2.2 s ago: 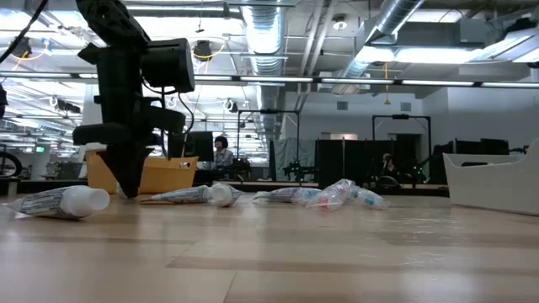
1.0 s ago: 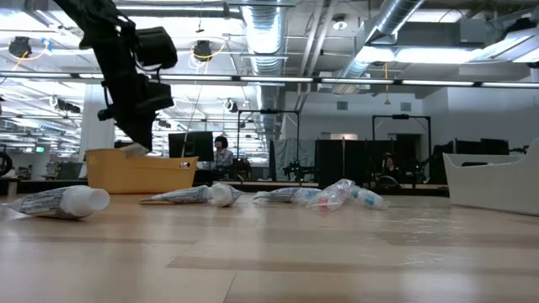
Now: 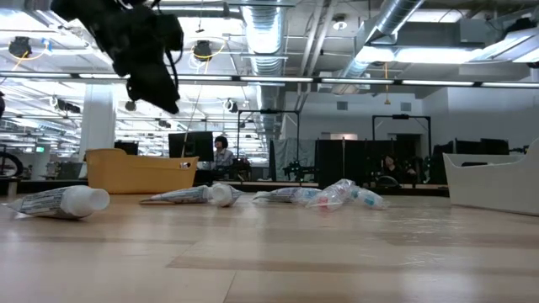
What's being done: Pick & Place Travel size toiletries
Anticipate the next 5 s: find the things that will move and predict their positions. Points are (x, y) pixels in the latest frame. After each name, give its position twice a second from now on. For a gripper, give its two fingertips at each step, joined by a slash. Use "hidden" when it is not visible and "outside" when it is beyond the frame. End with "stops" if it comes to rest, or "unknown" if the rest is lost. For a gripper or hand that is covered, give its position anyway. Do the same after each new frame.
small white toothpaste tube: (184, 195) (184, 195) (184, 195) (177, 190) (166, 191) (154, 194) (148, 196) (151, 195) (142, 196) (129, 193) (78, 185)
robot's left gripper: (177, 113)/(178, 102) (199, 170)/(203, 165) (214, 179)/(219, 176) (214, 194)/(217, 192) (208, 198)/(209, 197) (192, 172)/(200, 172) (162, 191)/(173, 190) (179, 179)/(188, 174) (176, 195)/(183, 193) (170, 205)/(175, 204) (172, 197)/(172, 197)

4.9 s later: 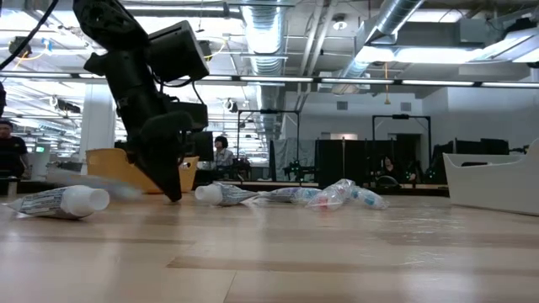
small white toothpaste tube: (96, 183) (7, 193) (7, 193) (7, 193) (7, 193) (33, 177) (158, 97) (158, 123) (148, 150) hidden hidden
robot's left gripper: (174, 202)/(175, 202) (181, 136)/(182, 135) (85, 153)/(83, 147) (31, 177)/(15, 177) (15, 208)/outside (17, 201)/(14, 202) (197, 70)/(199, 68) (173, 117)/(176, 118) (158, 140)/(163, 142) (177, 122)/(185, 120) (150, 114)/(134, 101)

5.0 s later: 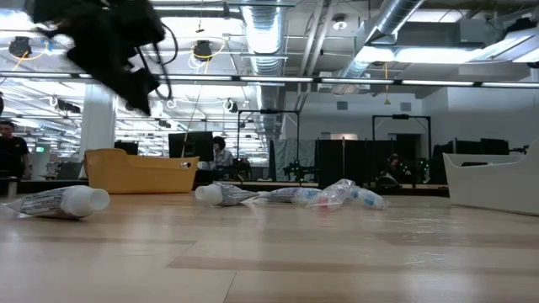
small white toothpaste tube: (59, 202) (59, 202) (59, 202) (59, 202) (66, 196) (112, 158) (158, 120) hidden hidden hidden hidden
robot's left gripper: (150, 114)/(134, 101) (126, 140)/(76, 123) (131, 166)/(73, 151) (115, 228)/(57, 234) (94, 239)/(81, 240) (213, 104)/(213, 101) (198, 101)/(200, 101) (164, 143)/(167, 144) (156, 151)/(166, 153) (191, 126)/(196, 110) (183, 148)/(189, 134)

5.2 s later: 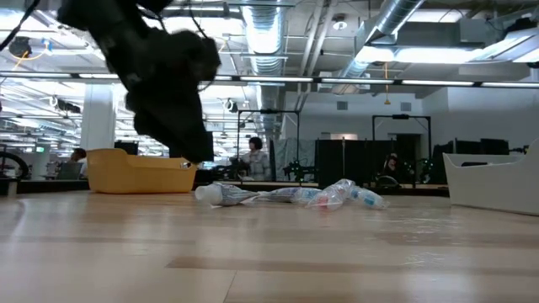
small white toothpaste tube: (226, 194) (226, 194) (223, 194) (214, 162) (204, 129) (189, 110) (154, 146) hidden hidden hidden hidden
robot's left gripper: (200, 160)/(208, 152) (209, 180)/(221, 176) (204, 199)/(216, 198) (207, 204)/(212, 203) (222, 162)/(225, 160) (178, 111)/(182, 111) (144, 151)/(149, 152) (156, 152)/(174, 150) (177, 146)/(190, 139) (190, 132)/(198, 122) (220, 86)/(222, 68)

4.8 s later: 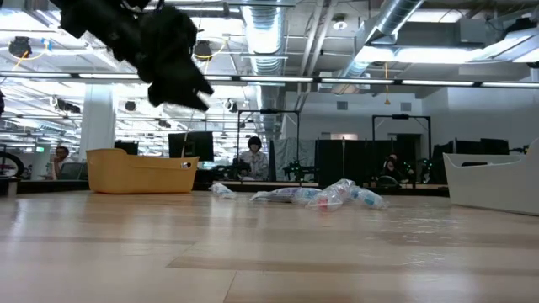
small white toothpaste tube: (284, 195) (284, 195) (284, 195) (284, 195) (284, 195) (286, 195) (289, 194) (276, 119) (216, 130) (156, 141) hidden
robot's left gripper: (207, 110)/(212, 95) (230, 62)/(228, 36) (255, 96)/(253, 80) (268, 160)/(273, 156) (257, 195)/(264, 189) (263, 200)/(266, 196) (266, 195)/(266, 195) (258, 112)/(258, 112) (173, 99)/(173, 99) (146, 129)/(146, 129) (144, 128)/(153, 129)
robot's right gripper: outside outside outside outside outside outside outside outside outside outside outside/(356, 15)

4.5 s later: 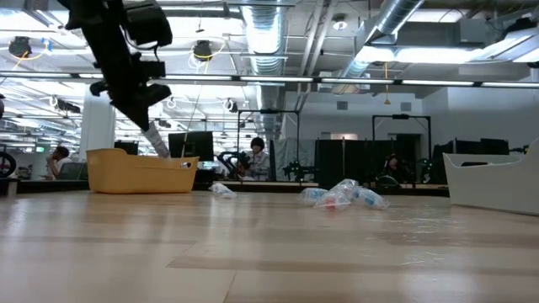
plastic-wrapped blue toothbrush: (365, 197) (365, 197) (365, 197) (366, 196) (367, 195) (371, 194) (383, 178) (381, 169) (468, 117) hidden hidden
plastic-wrapped red toothbrush: (336, 196) (336, 196) (336, 196) (336, 197) (336, 197) (338, 197) (367, 203) (360, 203) stops
plastic-wrapped blue toothbrush: (319, 196) (319, 196) (319, 196) (318, 196) (317, 196) (312, 195) (339, 192) (336, 198) stops
robot's left gripper: (146, 129)/(146, 129) (144, 128)/(153, 129) (144, 97)/(162, 84) (146, 89)/(160, 74) (145, 89)/(160, 74) (145, 89)/(160, 75) (146, 89)/(161, 74) (146, 89)/(161, 74) (147, 88)/(162, 73) stops
robot's right gripper: outside outside/(356, 15) (330, 117)/(355, 117) (330, 181)/(352, 176) (329, 182)/(351, 178) (344, 203)/(362, 201) (340, 177)/(343, 177) (339, 151)/(341, 151) (407, 82)/(408, 83) (490, 127)/(492, 126) (484, 144)/(498, 142)

